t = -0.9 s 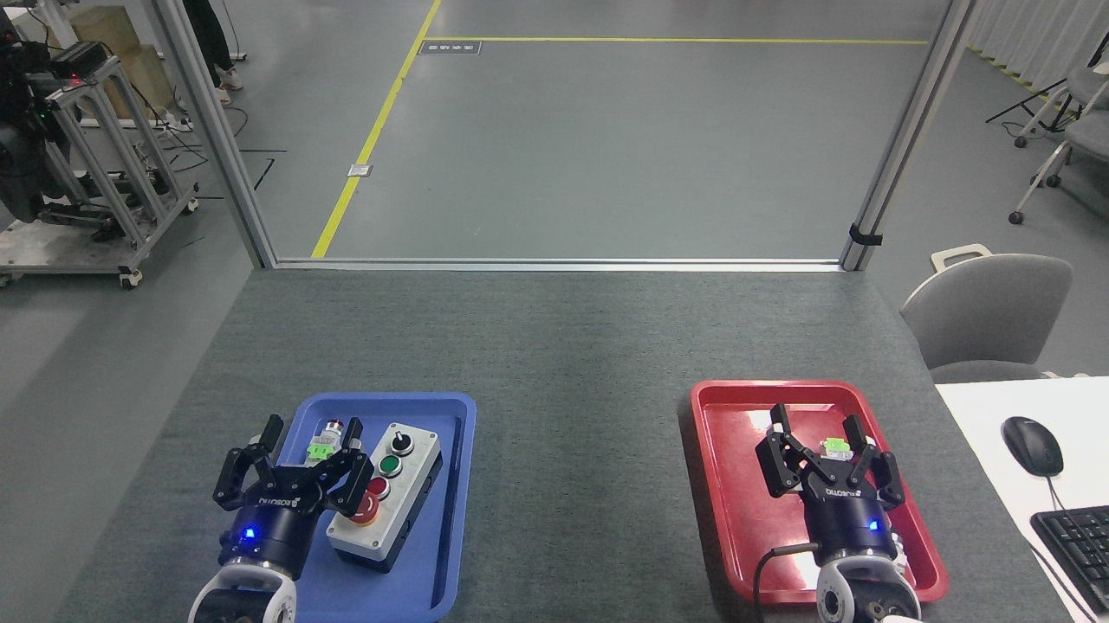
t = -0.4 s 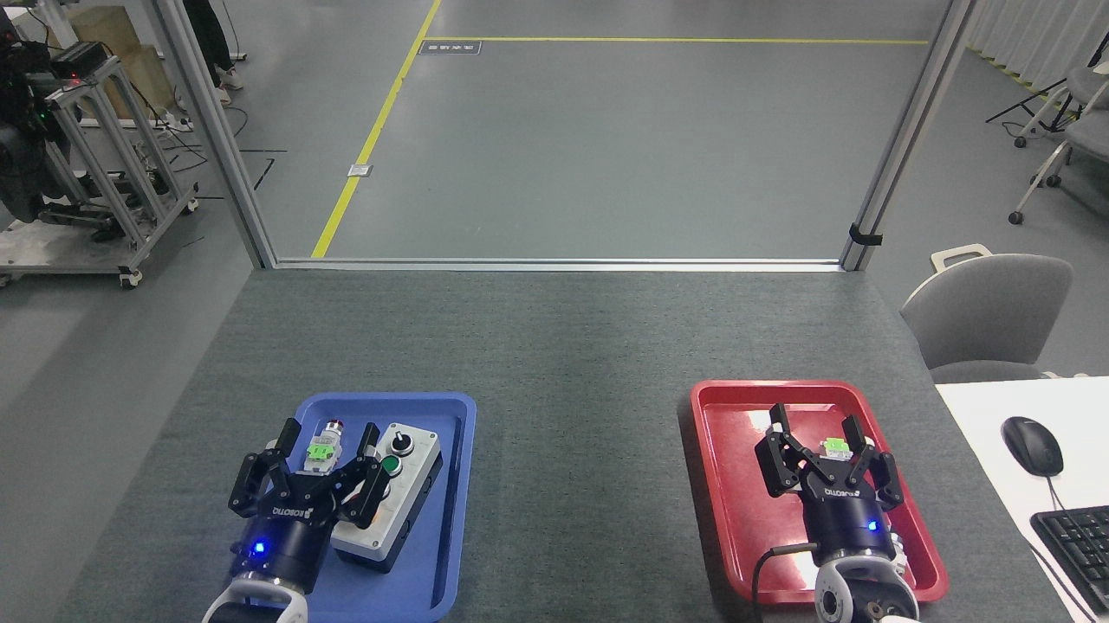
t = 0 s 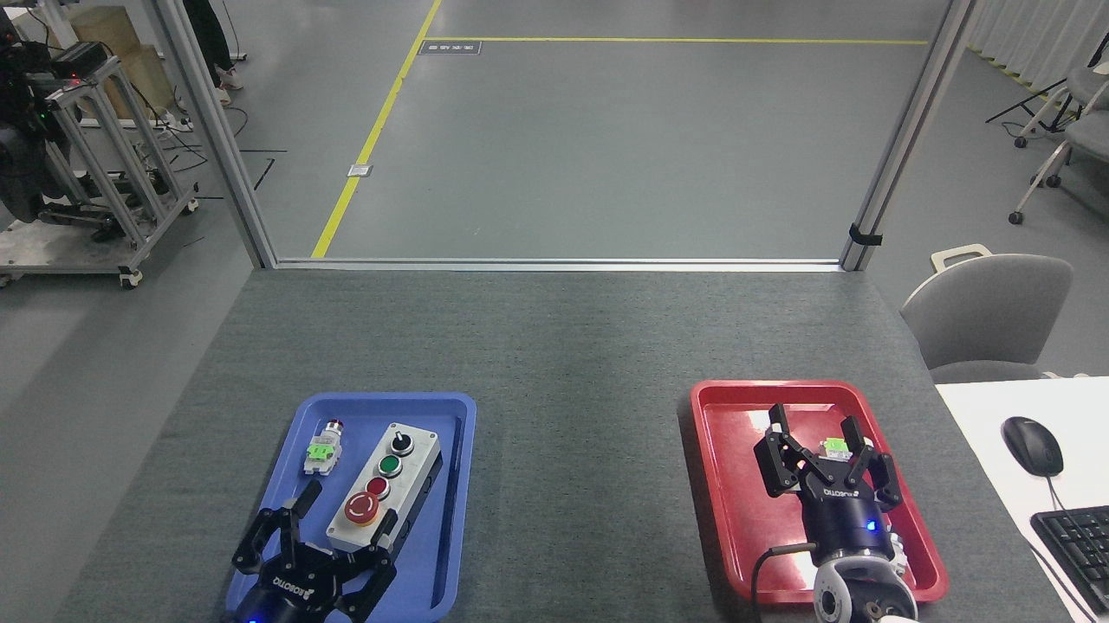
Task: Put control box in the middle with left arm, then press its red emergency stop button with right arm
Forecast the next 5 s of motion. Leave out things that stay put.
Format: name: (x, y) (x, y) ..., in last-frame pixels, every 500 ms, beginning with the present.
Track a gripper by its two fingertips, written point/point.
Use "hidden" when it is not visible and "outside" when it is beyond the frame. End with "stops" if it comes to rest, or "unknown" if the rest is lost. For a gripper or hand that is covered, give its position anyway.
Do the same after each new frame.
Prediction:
grey control box with buttons: (386, 495) (386, 495) (386, 495) (395, 485) (390, 463) (422, 433) (562, 436) (605, 473) (601, 488) stops
robot's left gripper: (317, 480)/(386, 505) (335, 491)/(399, 519) (337, 497)/(399, 524) (363, 487)/(406, 503) (379, 472)/(379, 472) (411, 446)/(411, 446) (552, 444)/(552, 444) (570, 471)/(617, 496) (549, 490)/(609, 524) (420, 506)/(484, 543) (278, 396)/(345, 403)
robot's right gripper: (845, 417)/(778, 408) (846, 418)/(779, 408) (846, 419)/(780, 409) (844, 416)/(777, 406) (843, 415)/(776, 404) (842, 415)/(776, 404) (846, 414)/(780, 403) (853, 415)/(786, 403) (868, 411)/(806, 397) (688, 383)/(688, 383) (601, 446)/(601, 446)

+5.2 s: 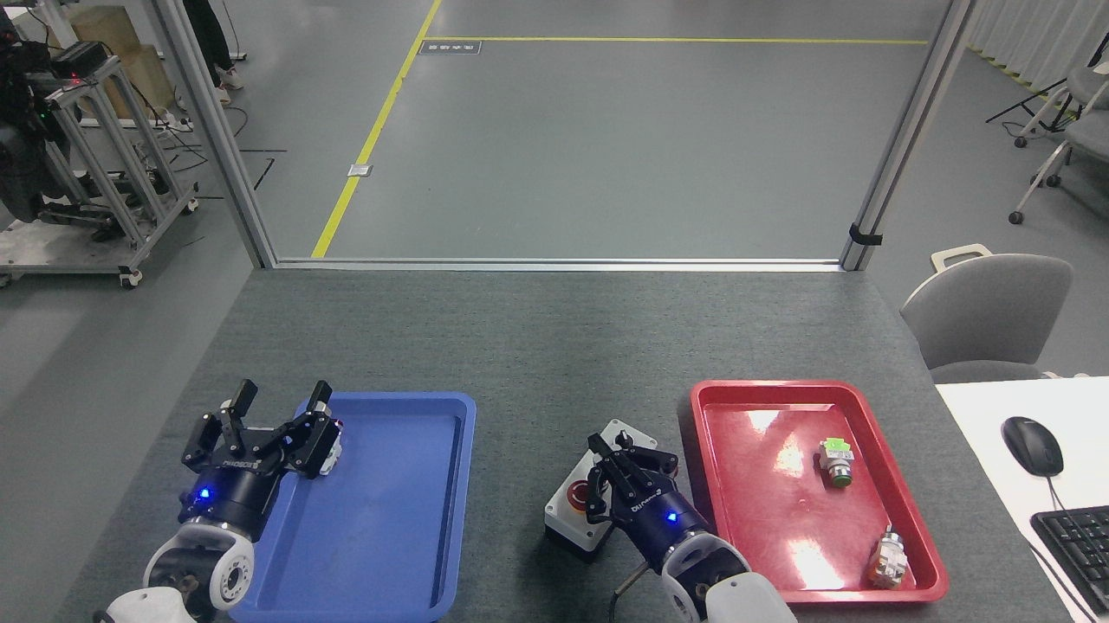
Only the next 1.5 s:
robot's left gripper: (253, 383)/(320, 383) (258, 385)/(324, 376) (259, 395)/(325, 386) (265, 446)/(331, 437)
robot's right gripper: (594, 442)/(594, 442) (572, 470)/(572, 470) (626, 440)/(569, 469) (826, 372)/(759, 366)

